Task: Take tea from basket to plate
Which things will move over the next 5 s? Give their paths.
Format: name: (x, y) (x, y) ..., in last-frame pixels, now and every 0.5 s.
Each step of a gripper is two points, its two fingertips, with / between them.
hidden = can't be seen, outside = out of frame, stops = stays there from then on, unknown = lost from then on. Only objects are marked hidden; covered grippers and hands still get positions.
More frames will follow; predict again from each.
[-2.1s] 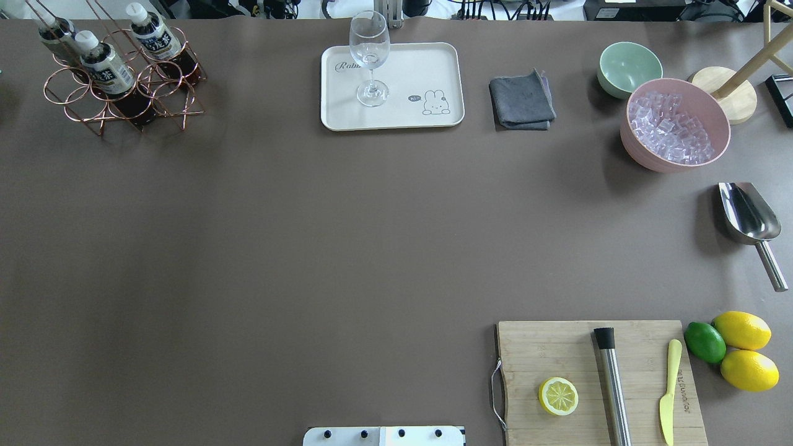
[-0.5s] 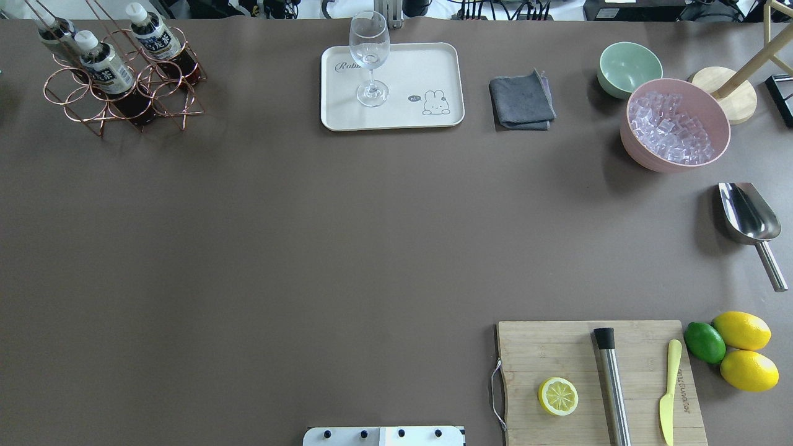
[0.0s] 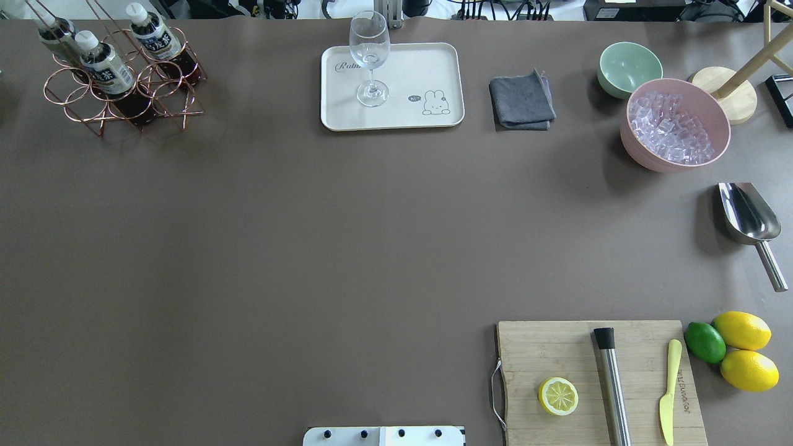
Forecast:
copper wire basket: (120, 77) (120, 77) (120, 77) (120, 77) (117, 76) (112, 75) (106, 74) (101, 87) (92, 102) (90, 122) (159, 150)
tea bottle with white cap: (165, 46) (165, 46) (165, 46) (165, 46) (163, 44) (159, 42) (155, 39) (152, 46) (139, 56) (141, 76) (216, 111)
tea bottle with white cap: (115, 81) (115, 81) (115, 81) (115, 81) (112, 80) (107, 79) (102, 78) (96, 91) (84, 107) (85, 130) (160, 164)
tea bottle with white cap: (71, 51) (71, 51) (71, 51) (71, 51) (67, 50) (60, 49) (53, 47) (43, 60) (28, 76) (26, 96) (101, 123)
robot's left gripper: outside outside outside/(43, 4) outside/(49, 11) outside/(60, 13) outside outside outside outside (77, 47)/(74, 58) (182, 89)/(179, 101)

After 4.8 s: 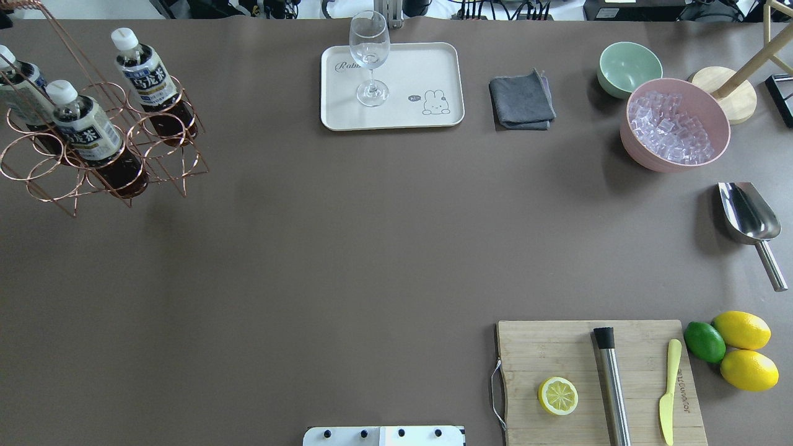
copper wire basket: (97, 131) (238, 173) (312, 204) (343, 229) (352, 233) (359, 239) (365, 246) stops
tea bottle with white cap: (155, 88) (294, 140) (366, 170) (396, 196) (404, 201) (410, 207) stops
tea bottle with white cap: (98, 141) (238, 193) (313, 225) (344, 250) (353, 252) (360, 258) (365, 265) stops
tea bottle with white cap: (35, 105) (184, 145) (257, 180) (290, 204) (303, 208) (310, 214) (315, 220) stops
robot's left gripper: (139, 72)/(136, 83) (236, 114)/(234, 126) (302, 151)/(302, 164) (338, 182)/(339, 195) (342, 184)/(344, 197) (345, 183)/(346, 196) stops
robot's right gripper: outside outside (791, 144)/outside (731, 158)/(787, 160) (644, 154)/(698, 166) (551, 174)/(604, 192) (479, 163)/(532, 183) (442, 159)/(493, 181) (403, 164)/(453, 186) (398, 164)/(443, 186) (393, 172)/(434, 192)

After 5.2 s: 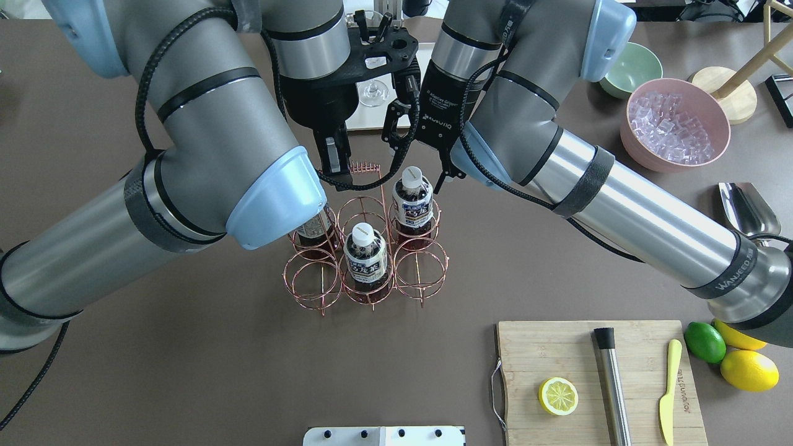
copper wire basket: (367, 244) (367, 244) (368, 241) (370, 240) (367, 240) (357, 233) (313, 208) (250, 183) (155, 160) (73, 150) (80, 116)
tea bottle with white cap: (414, 208) (414, 206) (417, 189) (422, 134) (435, 90) (453, 57) (442, 51) (433, 51) (430, 58) (428, 63) (426, 65)
tea bottle with white cap: (367, 263) (367, 262) (370, 259) (371, 257) (368, 258) (360, 253) (314, 227) (249, 202) (152, 179) (54, 161) (67, 127)
tea bottle with white cap: (315, 218) (314, 218) (313, 219) (313, 219) (312, 219) (303, 216) (253, 187) (185, 159) (89, 131) (7, 122) (23, 85)
robot's left gripper: (341, 179)/(342, 191) (340, 179)/(342, 191) (340, 179)/(341, 191) (340, 179)/(341, 191) (336, 174)/(337, 187) (300, 158)/(301, 171) (233, 132)/(234, 145) (112, 100)/(111, 112) outside outside outside
robot's right gripper: (392, 176)/(429, 194) (403, 177)/(422, 187) (407, 150)/(426, 161) (412, 90)/(433, 104) (430, 40)/(450, 53) (452, 21)/(470, 30) (438, 26)/(456, 31) (427, 33)/(445, 36) (427, 37)/(445, 39) stops

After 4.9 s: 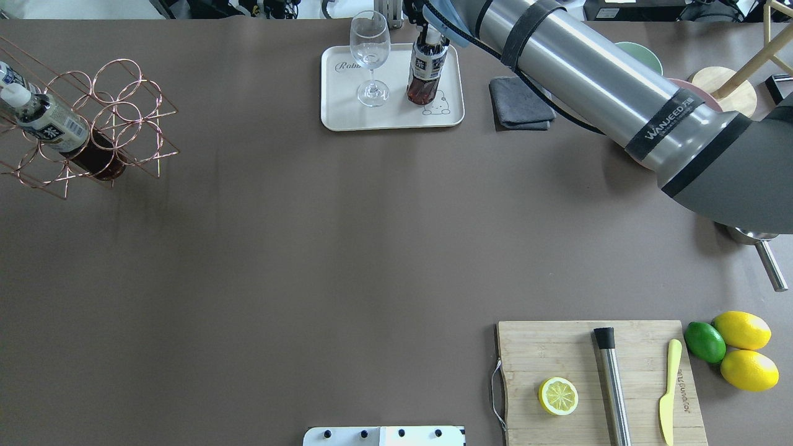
copper wire basket: (77, 121) (96, 93) (102, 73) (108, 67) (109, 66) (108, 69) stops
tea bottle with white cap: (63, 133) (84, 101) (91, 80) (95, 72) (95, 69) (95, 75) (95, 81) stops
tea bottle with white cap: (19, 90) (43, 61) (53, 38) (58, 30) (58, 27) (56, 35) (54, 43) (52, 50) stops
robot's left gripper: outside (0, 1)/outside outside outside outside outside outside outside outside outside outside
robot's right gripper: (425, 42)/(445, 43) (426, 38)/(457, 39) (488, 57)/(523, 55) (605, 137)/(647, 127) (754, 180)/outside outside outside outside outside outside outside

